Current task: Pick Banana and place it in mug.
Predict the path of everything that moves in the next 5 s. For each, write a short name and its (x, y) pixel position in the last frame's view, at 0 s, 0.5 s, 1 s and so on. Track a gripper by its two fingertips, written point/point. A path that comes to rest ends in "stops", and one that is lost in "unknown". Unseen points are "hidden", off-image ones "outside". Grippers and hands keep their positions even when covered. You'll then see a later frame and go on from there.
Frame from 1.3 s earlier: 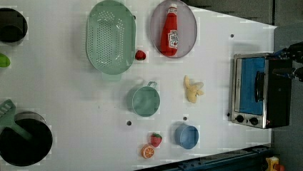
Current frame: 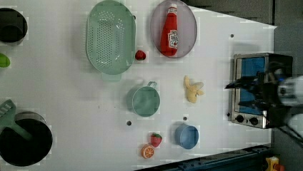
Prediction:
yellow peeled toy banana: (192, 90) (192, 90) (192, 90) (192, 88) (196, 86) (213, 88) (246, 91) (250, 97) (214, 105) (180, 104) (154, 102)
black robot gripper: (225, 87)/(238, 103) (205, 88)/(218, 100) (191, 86)/(205, 97) (186, 86)/(195, 92) (189, 88)/(195, 90) (206, 88)/(212, 91) (237, 92)/(243, 93) (240, 98)/(246, 99) (204, 107)/(210, 106) (170, 106)/(177, 104) (145, 103)/(152, 103)

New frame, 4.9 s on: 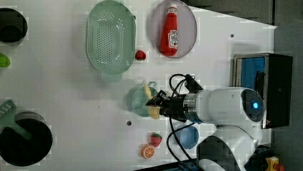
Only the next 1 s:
black robot gripper: (145, 105)/(151, 102) (144, 98)/(155, 107) (143, 93)/(157, 110)

